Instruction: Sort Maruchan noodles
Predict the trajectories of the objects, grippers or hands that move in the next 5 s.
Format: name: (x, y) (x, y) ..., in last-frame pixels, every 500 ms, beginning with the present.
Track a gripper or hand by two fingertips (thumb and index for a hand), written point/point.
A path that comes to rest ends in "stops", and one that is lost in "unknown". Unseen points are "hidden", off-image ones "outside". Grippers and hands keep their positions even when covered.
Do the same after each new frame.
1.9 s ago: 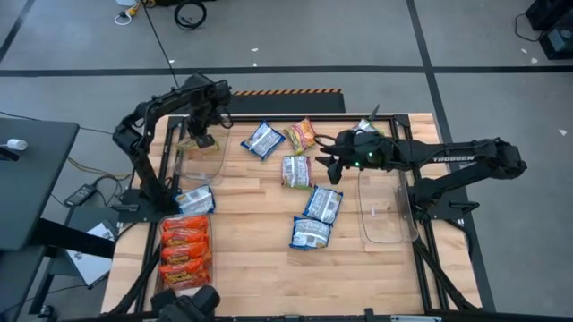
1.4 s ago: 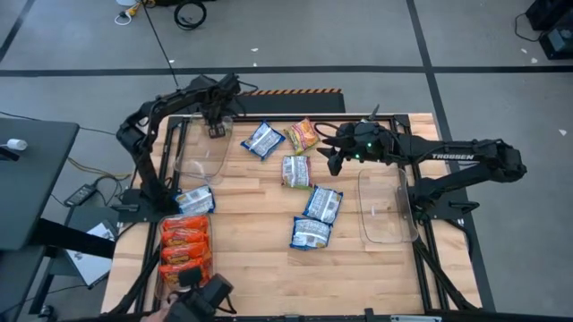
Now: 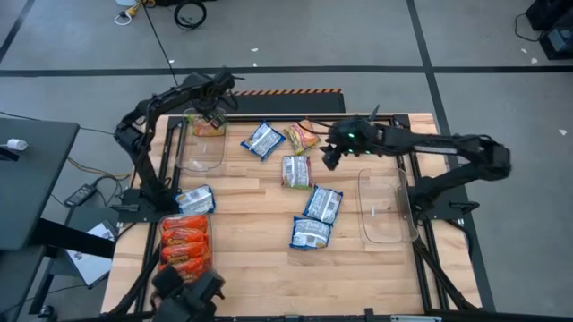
green and pink noodle packet: (303, 135) (303, 135) (303, 135) (301, 134) (291, 130) (281, 126) (276, 128) (264, 123) (214, 120) (210, 128) (207, 135)
robot's left gripper: (199, 109)/(205, 115) (218, 113)/(225, 117) (252, 105)/(256, 110) (246, 134)/(251, 140) (254, 149)/(257, 152) (269, 129)/(272, 134) (273, 131)/(274, 136) (259, 121)/(260, 123) (200, 121)/(200, 124) (200, 126)/(200, 128) (212, 130)/(211, 133)
robot's right gripper: (319, 149)/(325, 142) (303, 130)/(310, 127) (298, 138)/(308, 130) (303, 134)/(304, 134) (289, 125)/(290, 124) (282, 125)/(282, 125) (278, 129)/(279, 128) (297, 113)/(303, 107) (314, 117)/(320, 109) (317, 125)/(323, 116) (320, 122)/(326, 114)

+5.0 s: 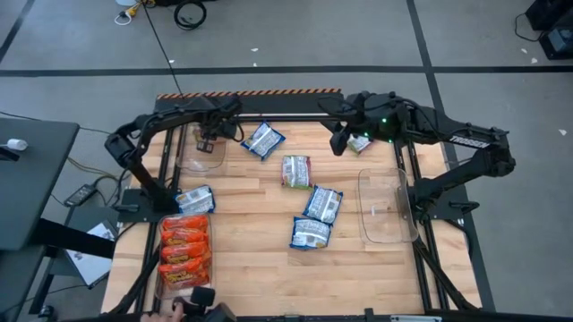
green and pink noodle packet: (362, 138) (362, 138) (362, 138) (362, 138) (361, 138) (360, 138) (352, 138) (340, 136) (328, 135) (316, 158) (310, 159)
hand on the left: (176, 318)/(180, 304) (173, 314)/(174, 297) (171, 312)/(170, 293) outside outside outside outside outside outside outside outside
robot's left gripper: (212, 130)/(211, 133) (209, 116)/(207, 124) (202, 110)/(203, 121) (214, 125)/(222, 133) (218, 129)/(227, 137) (219, 128)/(229, 136) (227, 129)/(235, 138) (246, 127)/(249, 144) (300, 160)/(298, 180) (316, 169)/(301, 183) (306, 162)/(288, 177)
robot's right gripper: (320, 122)/(326, 114) (327, 127)/(334, 118) (336, 125)/(344, 117) (354, 130)/(363, 129) (355, 128)/(367, 133) (355, 131)/(365, 137) (350, 123)/(350, 123) (333, 116)/(333, 116) (338, 133)/(338, 133) (325, 157)/(325, 156) (321, 157)/(320, 157)

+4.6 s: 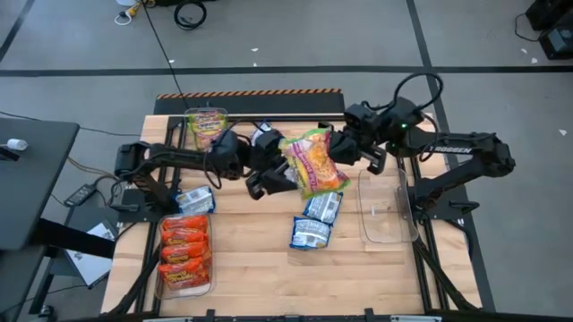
green and pink noodle packet: (314, 163) (308, 158) (303, 154) (263, 125) (209, 136) (205, 145) stops
robot's left gripper: (311, 171)/(294, 186) (306, 159)/(289, 172) (301, 155)/(291, 163) (254, 123)/(254, 133) (198, 135)/(199, 144) (202, 144)/(201, 153) (203, 137)/(202, 150) (196, 131)/(197, 145) (189, 121)/(194, 135) (207, 137)/(215, 146) (210, 140)/(213, 152)
robot's right gripper: (321, 158)/(321, 157) (319, 158)/(319, 158) (330, 123)/(323, 118) (366, 106)/(359, 97) (346, 116)/(341, 108) (353, 119)/(348, 111) (343, 119)/(341, 112) (320, 133)/(321, 127) (298, 166)/(301, 158) (290, 170)/(297, 166) (300, 168)/(303, 166)

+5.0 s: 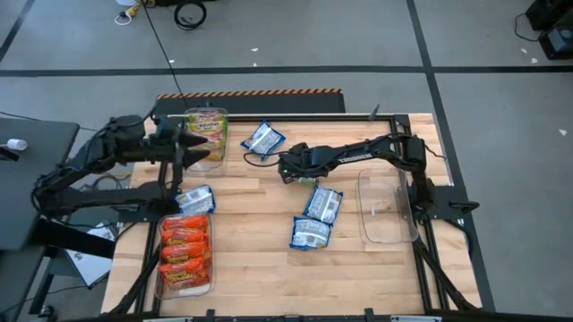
green and pink noodle packet: (299, 170) (295, 166) (298, 177) (296, 166) (293, 167) (279, 174) (287, 168) (286, 165) (285, 158) (284, 157) (257, 120)
robot's left gripper: (210, 140)/(213, 152) (240, 164)/(242, 176) (278, 173)/(277, 192) (258, 165)/(261, 186) (286, 162)/(277, 183) (295, 166)/(280, 186) (288, 157)/(272, 178) (287, 149)/(273, 170) (283, 149)/(270, 169) (281, 147)/(276, 156) (251, 118)/(254, 126)
robot's right gripper: (300, 168)/(303, 166) (298, 163)/(298, 163) (301, 173)/(301, 173) (293, 156)/(293, 156) (309, 163)/(309, 163) (287, 169)/(287, 168) (296, 162)/(296, 162) (296, 163)/(296, 163) (291, 152)/(289, 151) (299, 141)/(295, 139) (340, 121)/(337, 116)

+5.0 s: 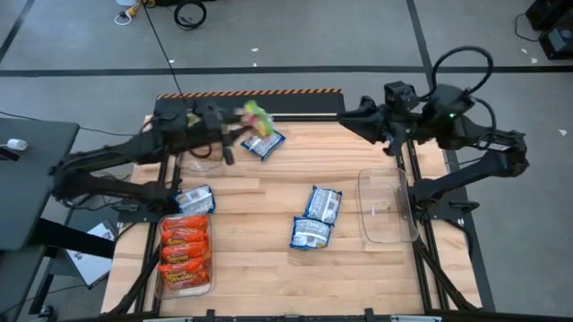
green and pink noodle packet: (257, 120) (214, 146) (203, 153) stops
robot's left gripper: (251, 118)/(254, 126) (198, 132)/(200, 138) (202, 149)/(204, 155) (201, 144)/(206, 156) (200, 151)/(208, 158) (198, 151)/(201, 159) (200, 160)/(200, 160) (192, 154)/(192, 154) (204, 173)/(205, 175) (203, 175)/(206, 179) (202, 165)/(208, 171)
robot's right gripper: (340, 121)/(337, 116) (326, 129)/(326, 123) (328, 143)/(327, 137) (329, 147)/(328, 142) (314, 160)/(314, 155) (308, 171)/(308, 167) (310, 177)/(310, 173) (309, 172)/(310, 168) (308, 167)/(308, 163) (308, 168)/(309, 165) (313, 164)/(315, 160)

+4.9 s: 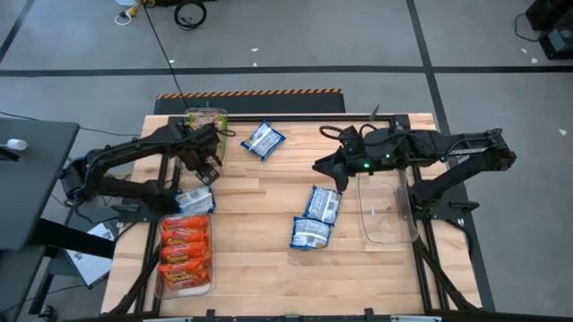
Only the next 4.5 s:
robot's left gripper: (202, 166)/(207, 172) (204, 160)/(209, 168) (205, 161)/(208, 169) (204, 166)/(204, 168) (206, 165)/(209, 171) (213, 164)/(215, 169) (211, 155)/(212, 161) (215, 165)/(218, 170) (225, 149)/(229, 152) (259, 139)/(263, 142)
robot's right gripper: (313, 168)/(315, 164) (297, 160)/(300, 155) (297, 157)/(299, 152) (318, 175)/(320, 170) (325, 186)/(327, 181) (316, 185)/(319, 180) (310, 182)/(313, 178) (309, 179)/(311, 174) (308, 175)/(310, 169) (308, 165)/(310, 159)

